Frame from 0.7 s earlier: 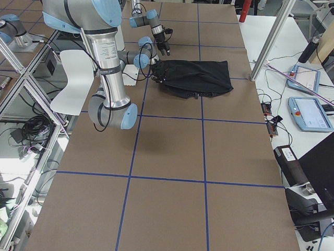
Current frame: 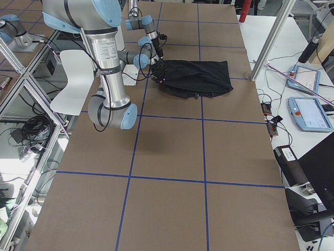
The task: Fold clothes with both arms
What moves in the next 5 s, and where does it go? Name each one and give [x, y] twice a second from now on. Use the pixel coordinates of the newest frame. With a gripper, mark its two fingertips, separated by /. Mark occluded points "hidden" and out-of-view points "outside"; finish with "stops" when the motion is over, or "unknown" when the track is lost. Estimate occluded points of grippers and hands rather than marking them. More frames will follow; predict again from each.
black garment: [195, 78] [194, 78] [194, 78] [193, 78] [195, 79] [201, 79] [203, 79] stops
robot's left gripper: [158, 61]/[162, 62] [159, 62]/[161, 63] [160, 62]/[160, 62] [160, 50]/[161, 50] [186, 44]/[186, 44] [211, 50]/[211, 50] [225, 49]/[229, 49] [219, 39]/[224, 40] [209, 21]/[207, 25] outside/[202, 4] outside
robot's right gripper: [163, 84]/[163, 84] [163, 84]/[163, 84] [163, 84]/[163, 84] [161, 79]/[161, 79] [179, 77]/[178, 77] [205, 81]/[205, 81] [229, 76]/[224, 81] [233, 79]/[225, 87] [222, 107]/[218, 119] [206, 140]/[207, 156] [195, 151]/[199, 169]

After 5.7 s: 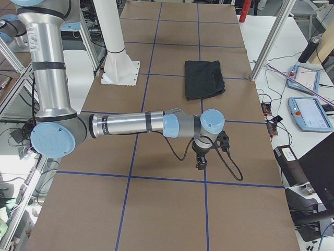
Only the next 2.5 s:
robot's right gripper: [194, 149]/[197, 166] [192, 148]/[196, 165] [190, 151]/[193, 169] [189, 153]/[192, 170] [189, 151]/[191, 168] [188, 147]/[191, 164]

